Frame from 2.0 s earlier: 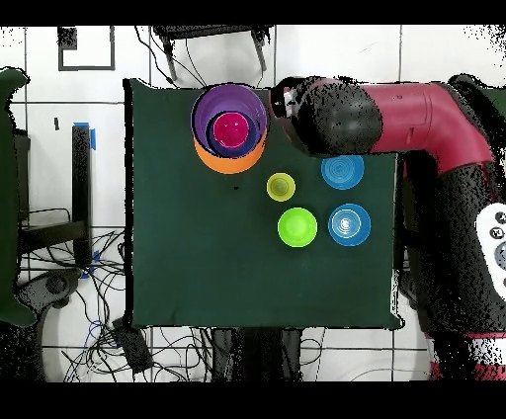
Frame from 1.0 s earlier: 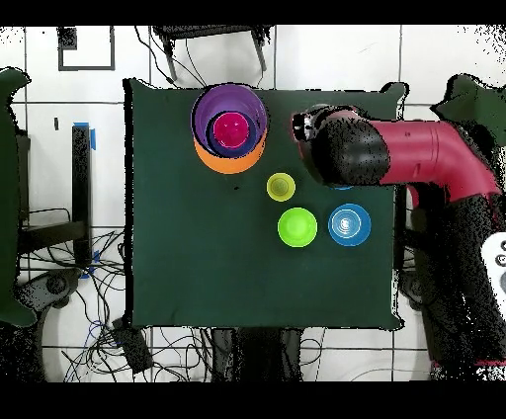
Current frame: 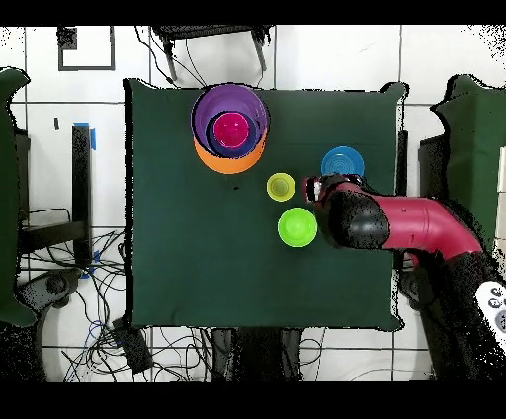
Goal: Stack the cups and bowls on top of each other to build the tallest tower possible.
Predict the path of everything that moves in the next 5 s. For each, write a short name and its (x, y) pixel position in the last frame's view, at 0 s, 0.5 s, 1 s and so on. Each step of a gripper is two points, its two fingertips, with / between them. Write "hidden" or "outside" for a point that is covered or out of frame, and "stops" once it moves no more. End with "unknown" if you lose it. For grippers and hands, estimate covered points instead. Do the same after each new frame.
green bowl: (297, 227) (297, 227) hidden (297, 227) (297, 227) (297, 227) (298, 229) (297, 234) (296, 238) (302, 237) (307, 239)
gripper: (317, 177)/(334, 176) (298, 192)/(315, 190) (284, 195)/(300, 193) (284, 209)/(299, 207) (292, 226)/(307, 226) (282, 237)/(297, 237) (274, 247)/(288, 246) (266, 245)/(280, 243) (261, 240)/(275, 238) (275, 232)/(290, 230) (292, 222)/(307, 221)

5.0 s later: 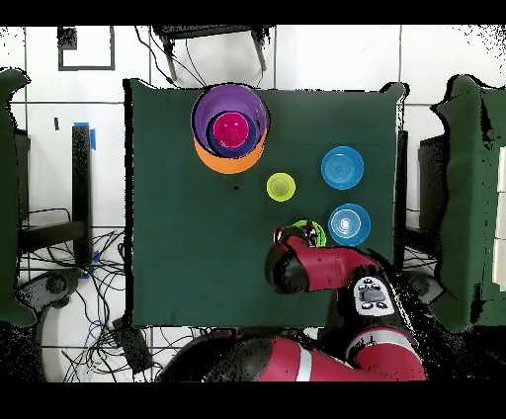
gripper: (292, 223)/(306, 221) (299, 222)/(314, 221) (298, 220)/(312, 220) (295, 221)/(309, 221) (290, 221)/(305, 221) (291, 219)/(306, 219) (291, 223)/(306, 223) (291, 235)/(306, 236) (288, 240)/(302, 241) (289, 245)/(295, 245) (295, 240)/(295, 240)

